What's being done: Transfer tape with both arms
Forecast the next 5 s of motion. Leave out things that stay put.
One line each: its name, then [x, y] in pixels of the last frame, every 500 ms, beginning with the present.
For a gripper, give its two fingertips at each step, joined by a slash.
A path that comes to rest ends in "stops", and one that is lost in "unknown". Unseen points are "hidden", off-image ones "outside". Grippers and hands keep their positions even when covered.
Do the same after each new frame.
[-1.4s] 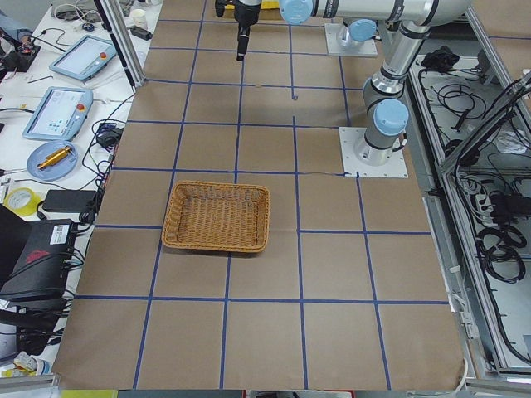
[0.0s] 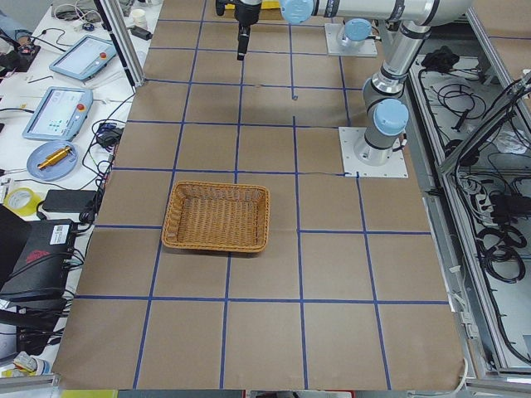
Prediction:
yellow tape roll: hidden hidden hidden hidden hidden hidden hidden hidden [251, 38] [258, 51] [267, 69]
robot's right gripper: outside outside outside outside outside outside outside outside [239, 34]/[242, 33] [252, 66]/[255, 64] [262, 81]/[265, 79]

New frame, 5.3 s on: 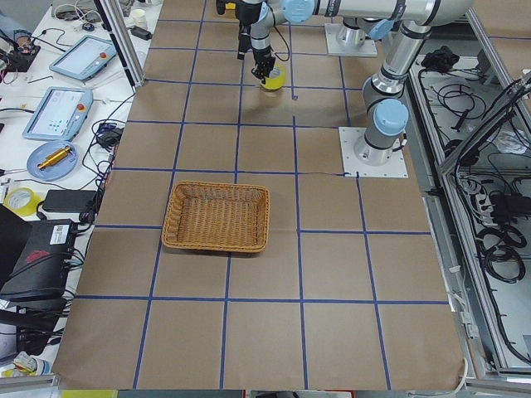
yellow tape roll: [272, 78] [273, 79] [274, 81] [275, 81] [275, 81] [275, 81] [275, 81] [275, 81] [275, 81] [262, 81] [249, 81]
robot's left gripper: [241, 60]/[241, 43] [240, 59]/[241, 42] [241, 56]/[241, 39] [245, 57]/[245, 41] [253, 60]/[253, 43] [252, 62]/[253, 46] [260, 87]/[260, 72] [270, 94]/[270, 79] [272, 95]/[272, 81] [272, 92]/[272, 88] [259, 87]/[259, 84]
robot's right gripper: [265, 84]/[268, 81] [268, 86]/[272, 83] [257, 79]/[268, 71] [241, 36]/[254, 27] [245, 2]/outside outside outside stops

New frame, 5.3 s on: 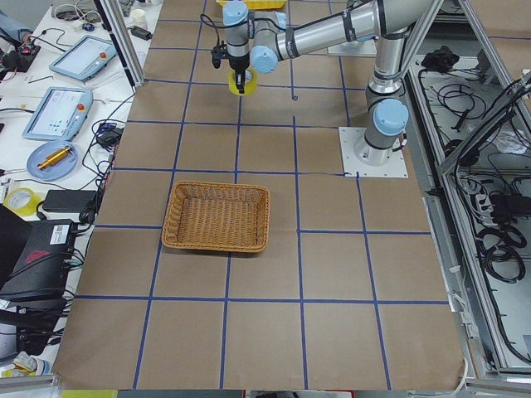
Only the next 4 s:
yellow tape roll: [242, 81] [233, 121] [224, 160] [215, 200] [216, 207] [215, 211] stops
robot's left gripper: [242, 93]/[242, 90] [219, 136]/[221, 131] [209, 194]/[212, 189] [208, 216]/[210, 211] [208, 221]/[212, 213] [200, 202]/[211, 186] [207, 154]/[216, 138] [224, 99]/[229, 84] [243, 64]/[245, 47]

